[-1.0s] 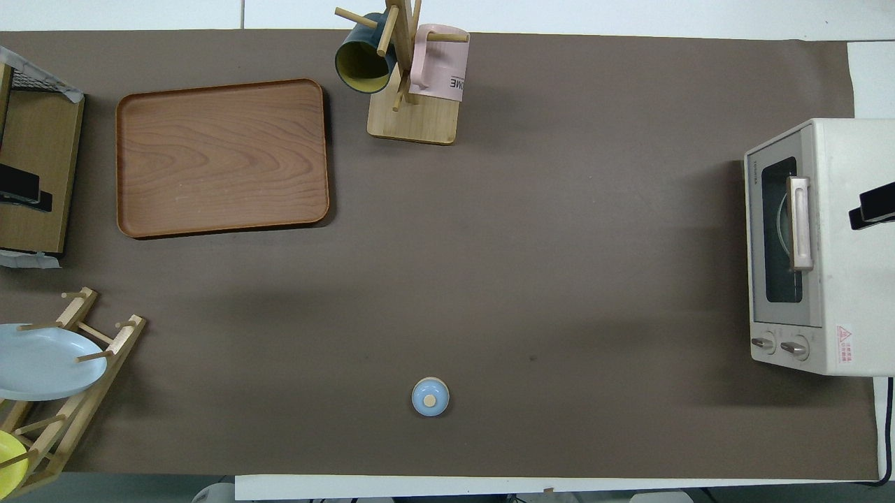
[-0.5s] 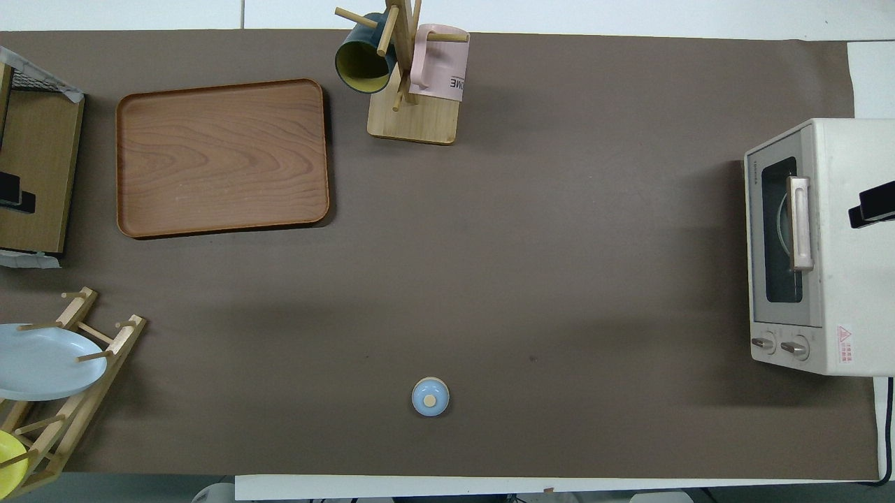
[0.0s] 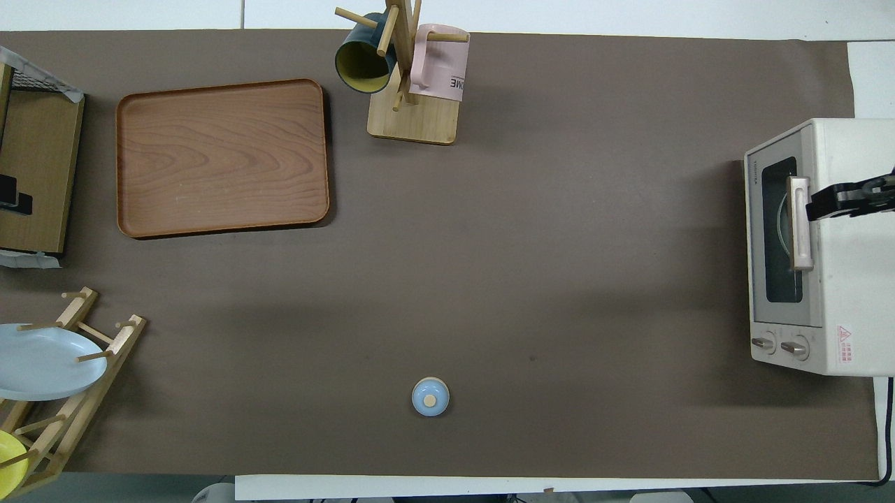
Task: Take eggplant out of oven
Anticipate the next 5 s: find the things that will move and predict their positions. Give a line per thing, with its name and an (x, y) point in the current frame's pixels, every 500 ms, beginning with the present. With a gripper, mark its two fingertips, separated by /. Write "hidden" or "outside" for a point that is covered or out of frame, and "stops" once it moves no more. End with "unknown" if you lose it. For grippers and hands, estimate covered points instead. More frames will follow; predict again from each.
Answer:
toaster oven door: (780, 228) (780, 228) (767, 228) (734, 232) (707, 236) stops
pale green plate: (826, 224) (826, 224) (826, 224) hidden (782, 225) (779, 225) hidden hidden hidden hidden (658, 220)
robot's right gripper: (850, 210)/(811, 214) (813, 217)/(812, 217) (798, 214)/(797, 214) (686, 202)/(685, 202) (651, 208)/(651, 208) (641, 214)/(627, 214) (725, 231)/(694, 234) (736, 235)/(708, 241) (729, 241)/(719, 244) (713, 236)/(711, 237) (588, 240)/(587, 240)

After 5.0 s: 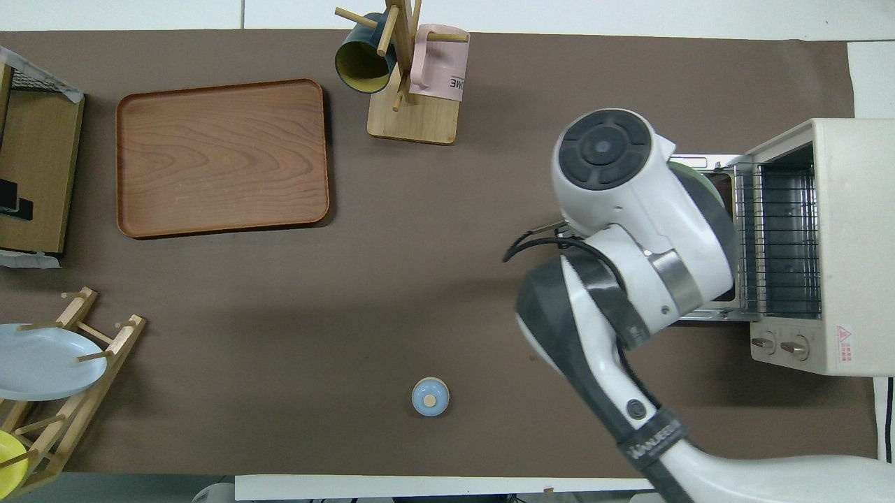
toaster oven door: (705, 238) (705, 238) (705, 238) (705, 238) (705, 238) (705, 238) (705, 238) (705, 238) (748, 230) (778, 228) (780, 228)
pale green plate: (673, 218) (474, 247) (440, 254) stops
dark purple eggplant: hidden (488, 250) (456, 256) (437, 260) (435, 260) (435, 260) (389, 241) (279, 199) (252, 176) (248, 159) (246, 161)
robot's left gripper: (22, 212)/outside (38, 243)/outside (77, 247)/(4, 254) (238, 249)/(180, 249) (421, 244)/(372, 256) (442, 241)/(413, 250) (420, 232)/(402, 239) (282, 180)/(264, 187) (258, 163)/(242, 168) (253, 144)/(237, 149) (261, 136)/(221, 148)
robot's right gripper: (601, 239)/(600, 240) (427, 246)/(425, 246) (392, 249)/(389, 249) (430, 227)/(406, 223) (585, 231)/(583, 231) (640, 240)/(639, 240) (646, 246)/(644, 246) (656, 245)/(653, 245) (736, 229)/(732, 230) (864, 228)/(814, 229) outside/(851, 227)

